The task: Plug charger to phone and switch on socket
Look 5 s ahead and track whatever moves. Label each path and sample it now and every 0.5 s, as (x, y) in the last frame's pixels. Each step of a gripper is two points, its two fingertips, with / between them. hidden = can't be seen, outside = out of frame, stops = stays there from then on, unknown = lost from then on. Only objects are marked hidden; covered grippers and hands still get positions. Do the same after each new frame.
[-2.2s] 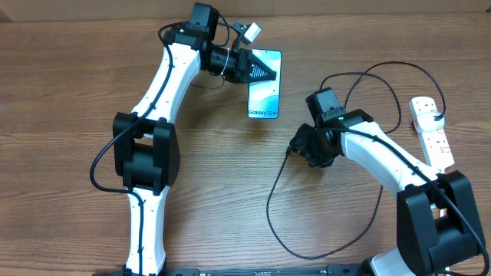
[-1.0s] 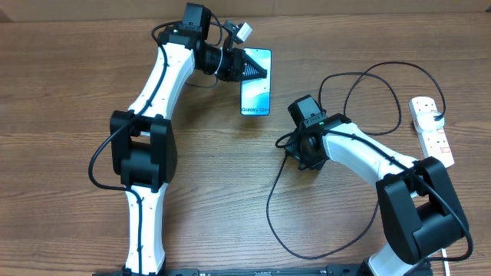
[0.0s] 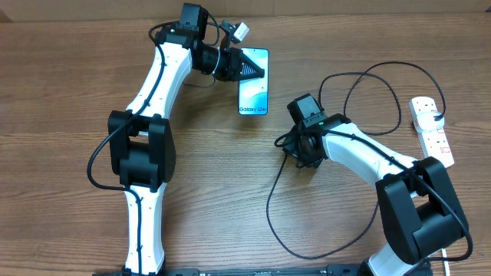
robot's right gripper: (290, 149)/(300, 156) (290, 150)/(298, 156) (289, 150)/(298, 156) (288, 149)/(295, 153) (284, 151)/(292, 155) (282, 149)/(294, 156) (285, 150)/(291, 153) (285, 148)/(291, 151) (293, 151)/(293, 151) (302, 149)/(302, 149) (299, 156)/(307, 156)

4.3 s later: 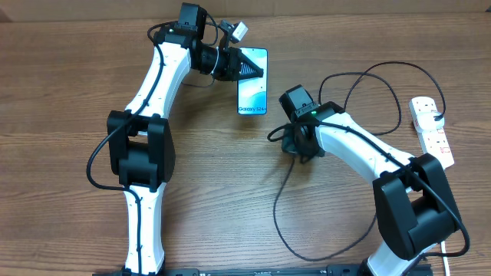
Galaxy S24+ phone: (252, 81) (252, 81) (252, 81) (252, 81) (254, 79) (256, 77) (257, 75) (258, 74) (250, 69) (257, 71) (262, 73)
black charger cable plug: (296, 150) (297, 151) (298, 153) (299, 154) (297, 153) (295, 151) (287, 147) (272, 140) (273, 123) (273, 117) (273, 115)
robot's left gripper: (260, 72)/(260, 72) (260, 72)/(260, 72) (260, 72)/(260, 72) (260, 72)/(260, 72) (260, 72)/(260, 72) (261, 71)/(261, 71) (267, 65)/(267, 65) (266, 63)/(266, 63) (258, 59)/(258, 58) (265, 61)/(265, 61) (271, 63)/(271, 63)
robot's right gripper: (300, 148)/(300, 148) (302, 154)/(303, 154) (299, 157)/(306, 158) (301, 158)/(301, 158) (298, 154)/(298, 154) (294, 155)/(294, 155) (297, 160)/(297, 160) (272, 147)/(272, 147) (271, 132)/(271, 132) (274, 124)/(274, 124) (274, 124)/(274, 124)

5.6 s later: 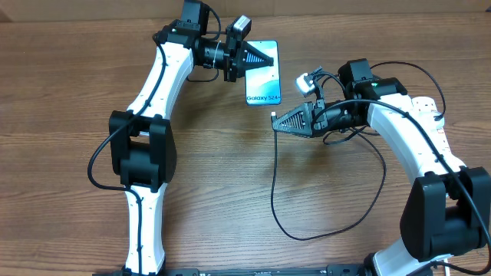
Galaxy S24+ phone: (262, 73) (265, 74) (269, 76) (271, 73) (271, 73) (272, 74) (272, 74) (272, 74) (272, 73) (267, 69) (265, 67)
black charger cable plug: (274, 118) (274, 117) (273, 115) (273, 114) (273, 112) (273, 112) (273, 112) (273, 112) (272, 111) (269, 107) (268, 105)
robot's left gripper: (271, 63)/(271, 63) (274, 64)/(274, 64) (279, 67)/(279, 67) (279, 63)/(280, 63) (281, 64)/(281, 64) (282, 65)/(282, 65) (282, 65)/(282, 65) (282, 65)/(282, 65) (281, 64)/(281, 64) (277, 60)/(277, 60) (275, 59)/(275, 59)
robot's right gripper: (275, 127)/(275, 127) (275, 128)/(275, 128) (274, 124)/(274, 124) (274, 123)/(274, 123) (274, 121)/(274, 121) (274, 121)/(274, 121) (274, 121)/(274, 121) (274, 120)/(274, 120) (273, 119)/(273, 119) (270, 112)/(270, 112) (270, 108)/(270, 108)

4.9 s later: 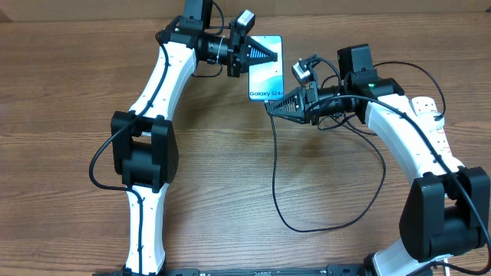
Galaxy S24+ phone: (265, 67) (264, 66) (260, 64) (255, 60) (254, 58) (269, 70) (255, 71) (239, 75) (234, 84) stops
black charger cable plug: (268, 106) (267, 104) (262, 100) (254, 96) (264, 96) (280, 110) stops
robot's left gripper: (276, 59)/(276, 59) (274, 58)/(274, 58) (273, 58)/(273, 58) (268, 56)/(268, 56) (267, 56)/(267, 56) (285, 69)/(285, 69) (264, 60)/(264, 60) (246, 78)/(246, 78) (244, 83)/(244, 83) stops
robot's right gripper: (270, 109)/(270, 109) (269, 104)/(269, 104) (266, 102)/(266, 102) (254, 98)/(254, 98) (258, 92)/(258, 92) (275, 73)/(279, 78) (287, 99)/(299, 107) (284, 104)/(296, 109) (284, 116)/(293, 120) (278, 116)/(287, 120) (280, 115)/(288, 119)

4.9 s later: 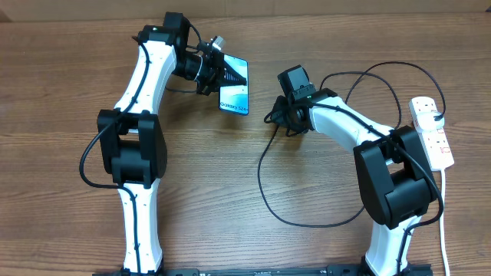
Galaxy S24+ phone: (234, 84) (234, 78) (234, 72) (234, 66) (234, 50) (246, 40) (260, 39) (265, 38) stops
black charger cable plug: (283, 113) (285, 104) (286, 96) (288, 87) (269, 92) (265, 88) (265, 83) (265, 79) (265, 77) stops
robot's left gripper: (244, 83)/(244, 83) (244, 83)/(244, 83) (244, 83)/(244, 83) (245, 61)/(245, 61) (246, 46)/(246, 46) (260, 35)/(260, 35) (277, 36)/(277, 36) (278, 35)/(278, 35) stops
robot's right gripper: (279, 116)/(287, 119) (282, 116)/(286, 118) (283, 116)/(283, 116) (287, 90)/(287, 90) (271, 98)/(271, 98) (267, 94)/(267, 94) (267, 90)/(267, 90) (268, 81)/(268, 81) stops

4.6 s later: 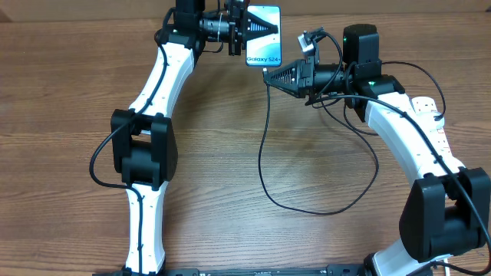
Galaxy S24+ phone: (263, 36) (263, 35) (264, 35) (264, 35) (264, 35) (264, 34) (264, 37) (277, 48) (275, 48) (272, 49) (267, 63)
black charger cable plug: (265, 74) (265, 73) (265, 71) (265, 70) (265, 69) (264, 69) (262, 73) (270, 85) (268, 87) (265, 87) (260, 100)
robot's left gripper: (275, 32)/(275, 32) (275, 32)/(275, 32) (275, 32)/(275, 32) (276, 32)/(276, 32) (276, 32)/(276, 32) (276, 31)/(276, 31) (276, 33)/(276, 33) (289, 44)/(289, 44) (288, 45)/(288, 45) (285, 47)/(285, 47) (278, 73)/(278, 73)
robot's right gripper: (268, 80)/(268, 80) (268, 79)/(268, 79) (268, 77)/(268, 77) (268, 76)/(268, 76) (268, 75)/(268, 75) (266, 72)/(266, 72) (264, 74)/(264, 74) (268, 57)/(276, 75) (288, 66)/(290, 83) (297, 109)/(302, 119) (299, 121)/(300, 123)

